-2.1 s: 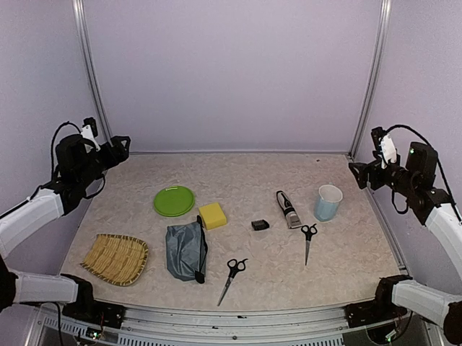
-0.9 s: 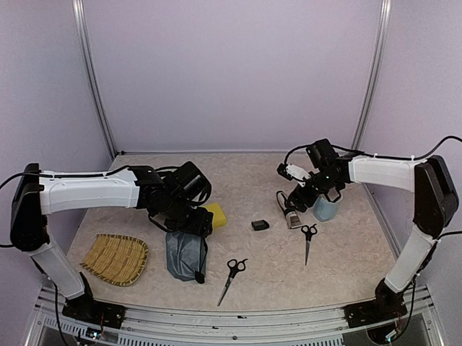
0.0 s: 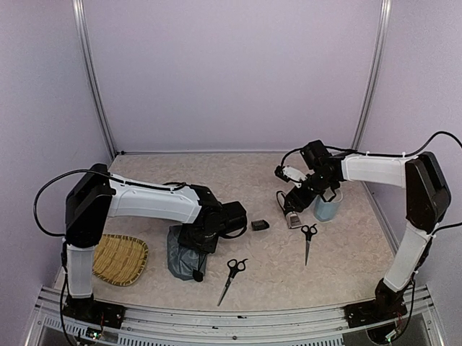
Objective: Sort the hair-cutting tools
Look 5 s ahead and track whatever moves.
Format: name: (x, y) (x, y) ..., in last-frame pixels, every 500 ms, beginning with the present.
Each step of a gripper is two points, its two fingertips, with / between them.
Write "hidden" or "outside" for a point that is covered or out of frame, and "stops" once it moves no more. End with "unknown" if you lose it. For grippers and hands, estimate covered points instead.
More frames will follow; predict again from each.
grey zip pouch: (187, 251) (186, 240) (200, 227) (225, 213) (240, 219) (243, 230) (244, 238) (244, 243) (247, 246) (245, 240) (234, 224)
robot's left gripper: (188, 243)/(199, 247) (191, 230)/(191, 230) (205, 219)/(205, 219) (227, 200)/(227, 200) (246, 215)/(247, 215) (251, 221)/(251, 221) (253, 228)/(254, 228) (245, 222)/(255, 223) (240, 225)/(255, 228) (234, 230)/(241, 232) (234, 213)/(235, 213)
robot's right gripper: (285, 208)/(295, 196) (286, 209)/(300, 194) (282, 210)/(293, 196) (261, 200)/(260, 182) (259, 206)/(252, 180) (263, 228)/(254, 207) (263, 227)/(254, 204) (261, 223)/(261, 222) (263, 227)/(262, 226) (263, 223)/(263, 222) (267, 242)/(264, 235)

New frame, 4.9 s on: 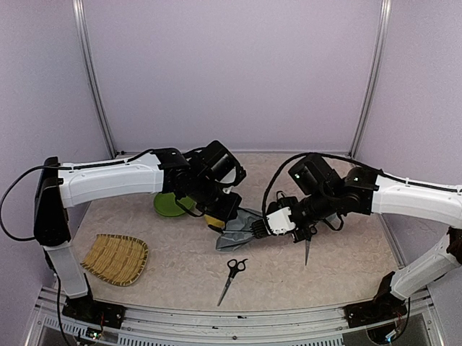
grey zip pouch: (240, 229) (221, 211) (212, 214) (209, 214) (209, 214) (215, 219) (223, 226) (228, 231) (231, 235) (232, 244) (230, 249)
black and silver hair clipper: (289, 210) (289, 210) (289, 210) (289, 210) (285, 210) (274, 209) (261, 209) (257, 225) (247, 235) (248, 238) (247, 249)
robot's left gripper: (234, 216)/(235, 216) (218, 206)/(218, 206) (202, 208)/(202, 208) (199, 208)/(199, 208) (200, 207)/(200, 207) (203, 213)/(203, 213) (216, 218)/(216, 218) (228, 222)/(229, 222) (236, 230)/(236, 230) (230, 234)/(230, 234) (231, 243)/(231, 243)
robot's right gripper: (265, 234)/(265, 233) (280, 213)/(278, 191) (285, 223)/(294, 205) (286, 218)/(297, 206) (290, 222)/(296, 215) (288, 199)/(290, 186) (281, 202)/(277, 189) (275, 205)/(266, 195) (263, 229)/(254, 218) (262, 234)/(257, 222) (258, 240)/(254, 227)

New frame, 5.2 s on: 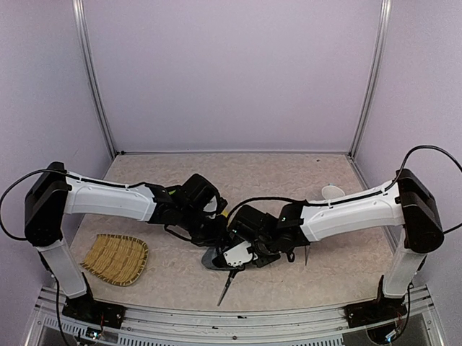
grey zip pouch: (230, 250) (230, 251) (229, 250) (227, 249) (228, 249) (231, 249) (232, 248) (232, 246) (232, 244) (233, 242) (237, 236)
black and silver hair clipper: (245, 254) (244, 256) (245, 257) (245, 257) (245, 257) hidden hidden hidden (237, 247) (237, 245) (235, 239)
robot's left gripper: (231, 244)/(231, 244) (235, 242)/(235, 242) (223, 242)/(234, 244) (249, 232)/(260, 249) (247, 250)/(251, 268) (249, 249)/(252, 266) (247, 251)/(249, 262) (237, 243)/(241, 254) (232, 237)/(237, 248) (228, 232)/(236, 247) (217, 220)/(230, 237)
robot's right gripper: (254, 253)/(249, 241) (245, 259)/(240, 240) (264, 236)/(262, 216) (274, 242)/(274, 230) (269, 246)/(270, 237) (267, 248)/(267, 243) (266, 246)/(266, 245) (270, 243)/(270, 243) (272, 240)/(271, 240) stops

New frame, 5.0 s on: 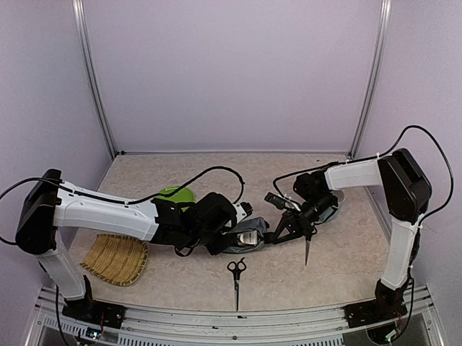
grey zip pouch: (237, 236) (236, 236) (237, 236) (244, 233) (247, 229) (248, 230) (246, 222) (249, 212) (250, 214) (235, 223) (220, 234)
black and silver hair clipper: (235, 239) (235, 239) (236, 239) (246, 235) (248, 231) (248, 232) (250, 222) (254, 209) (251, 212) (244, 218) hidden
robot's left gripper: (219, 221)/(231, 238) (195, 220)/(210, 230) (196, 233)/(208, 237) (200, 228)/(200, 228) (202, 232)/(216, 234) (209, 238)/(215, 238) (210, 223)/(210, 223) (218, 204)/(218, 204) (211, 199)/(211, 199) (203, 221)/(203, 222) (177, 233)/(177, 233)
robot's right gripper: (274, 242)/(274, 242) (274, 242)/(274, 241) (274, 242)/(274, 242) (283, 232)/(283, 231) (282, 225)/(282, 225) (280, 227)/(280, 227) (283, 224)/(283, 224) (280, 195)/(280, 195) (292, 192)/(292, 192) (275, 219)/(275, 218) (259, 225)/(259, 225)

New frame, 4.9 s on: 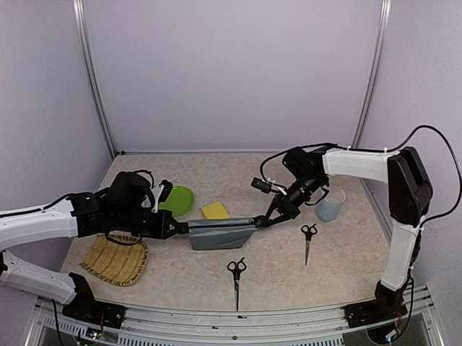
black-handled scissors: (237, 282) (237, 282) (237, 282) (237, 282) (237, 282) (236, 283) (236, 284) (239, 290) (253, 302) stops
robot's left gripper: (180, 228)/(180, 228) (177, 232)/(184, 232) (175, 220)/(188, 222) (174, 215)/(188, 218) (170, 215)/(186, 217) (170, 218)/(185, 220) (192, 240)/(204, 241) (209, 273)/(223, 277) (220, 273)/(234, 277) (244, 276)/(255, 280) (243, 281)/(252, 286)
robot's right gripper: (265, 224)/(265, 224) (260, 227)/(260, 225) (275, 231)/(274, 226) (254, 273)/(251, 267) (243, 268)/(240, 261) (245, 271)/(244, 269) (245, 274)/(244, 273) (245, 279)/(245, 278) (271, 289)/(267, 281) (294, 239)/(294, 230) (295, 233)/(296, 224)

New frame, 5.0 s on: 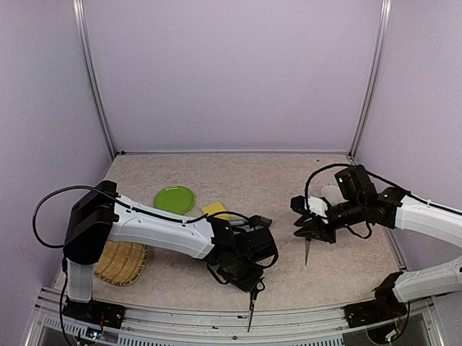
black-handled scissors: (253, 302) (251, 297) (248, 289) (247, 285) (247, 285) hidden hidden hidden (273, 177) (271, 186) (271, 188)
robot's left gripper: (243, 282)/(251, 287) (243, 278)/(245, 279) (237, 271)/(237, 271) (240, 270)/(240, 271) (240, 271)/(240, 271) (240, 271)/(240, 271) (241, 270)/(241, 271) (220, 227)/(233, 234) (202, 213)/(215, 223) (237, 192)/(248, 205) (267, 181)/(274, 189)
robot's right gripper: (295, 233)/(296, 224) (302, 232)/(300, 218) (291, 278)/(282, 265) (270, 300)/(259, 287) (254, 304)/(243, 292) (245, 308)/(234, 299) (243, 307)/(240, 305) (240, 293)/(239, 293) (254, 183)/(254, 182) (260, 166)/(260, 165) (262, 166)/(261, 166)

